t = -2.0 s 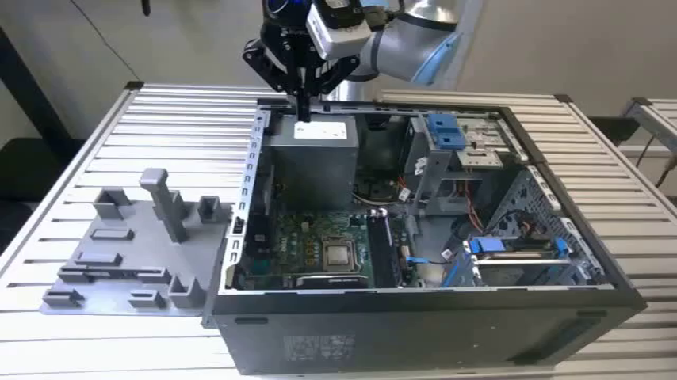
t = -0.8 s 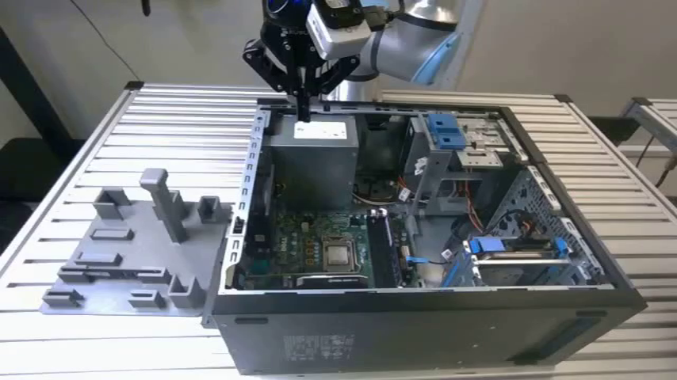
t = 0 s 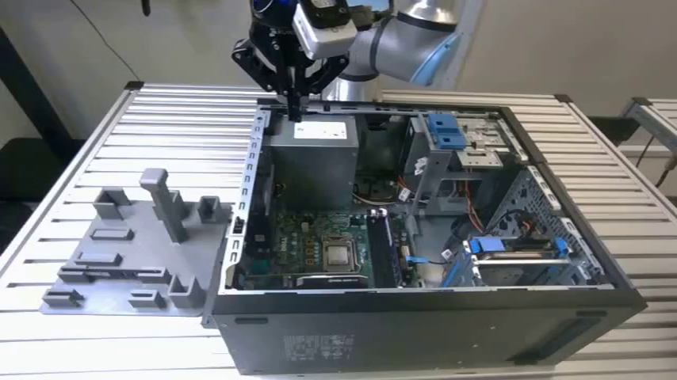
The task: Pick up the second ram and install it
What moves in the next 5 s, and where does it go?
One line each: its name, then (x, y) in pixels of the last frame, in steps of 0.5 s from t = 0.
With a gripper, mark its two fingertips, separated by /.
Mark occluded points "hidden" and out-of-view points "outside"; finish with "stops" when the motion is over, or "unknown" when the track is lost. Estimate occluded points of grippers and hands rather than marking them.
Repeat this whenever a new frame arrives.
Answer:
gripper: (298, 119)/(297, 119) (279, 119)/(279, 119) (261, 119)/(261, 119) (242, 120)/(242, 120) (224, 120)/(223, 120) (205, 120)/(204, 120) (186, 120)/(186, 120) (169, 119)/(168, 119) (151, 118)/(150, 118) (132, 119)/(132, 119) (114, 120)/(114, 120)

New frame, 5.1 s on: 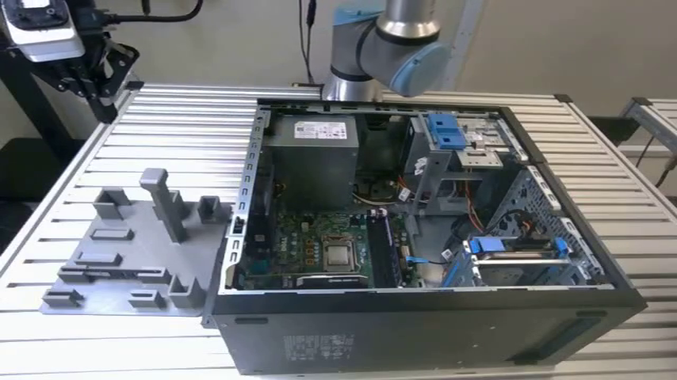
gripper: (110, 120)/(110, 120) (100, 128)/(99, 128) (92, 142)/(92, 142) (84, 157)/(83, 157) (77, 173)/(76, 173) (70, 188)/(70, 188) (69, 192)/(68, 192) (69, 193)/(68, 193) (70, 194)/(69, 194) (75, 194)/(74, 194) (80, 195)/(79, 195)

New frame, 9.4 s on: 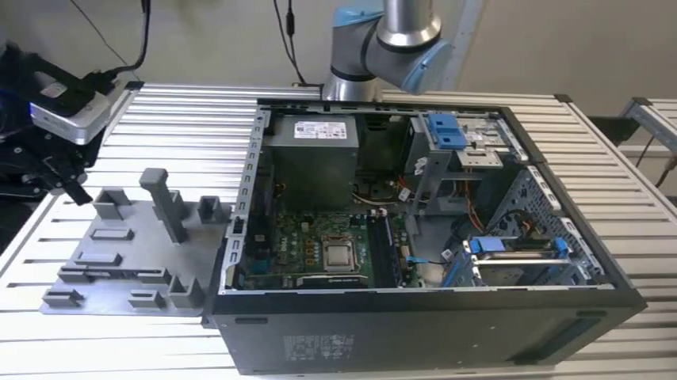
gripper: (85, 201)/(84, 201) (84, 202)/(84, 203) (84, 203)/(84, 204) (84, 205)/(84, 205) (84, 207)/(84, 207) (84, 209)/(84, 209) (84, 211)/(84, 211) (85, 213)/(84, 213) (86, 217)/(86, 217) (90, 218)/(90, 219) (92, 217)/(91, 218)

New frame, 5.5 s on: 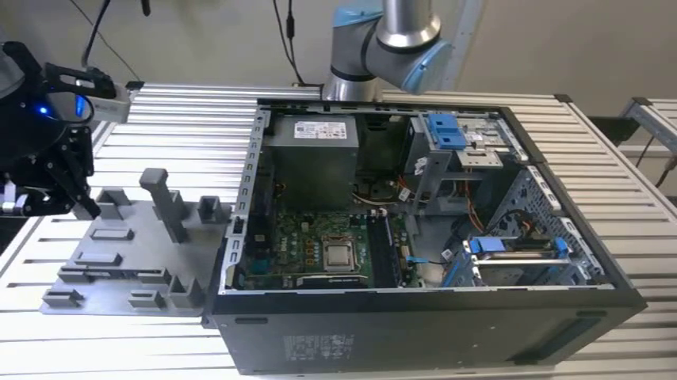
gripper: (92, 217)/(91, 217) (93, 215)/(90, 220) (96, 209)/(87, 226) (98, 208)/(86, 230) (99, 212)/(88, 234) (102, 216)/(91, 238) (105, 221)/(94, 242) (108, 225)/(97, 247) (108, 232)/(98, 254) (108, 238)/(98, 260) (109, 242)/(100, 264)

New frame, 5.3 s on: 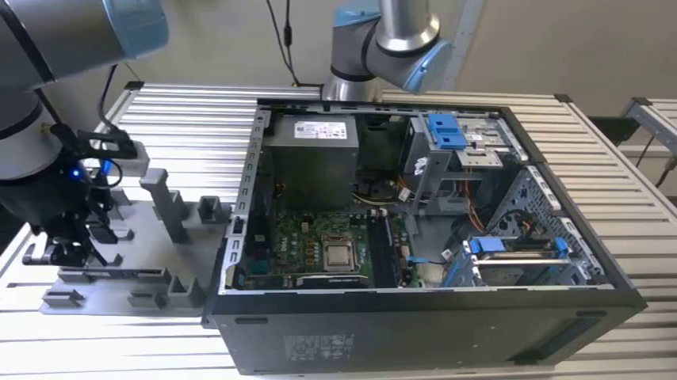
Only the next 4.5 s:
gripper: (110, 244)/(101, 266) (112, 248)/(103, 270) (114, 252)/(106, 273) (116, 255)/(108, 276) (118, 257)/(110, 278) stops

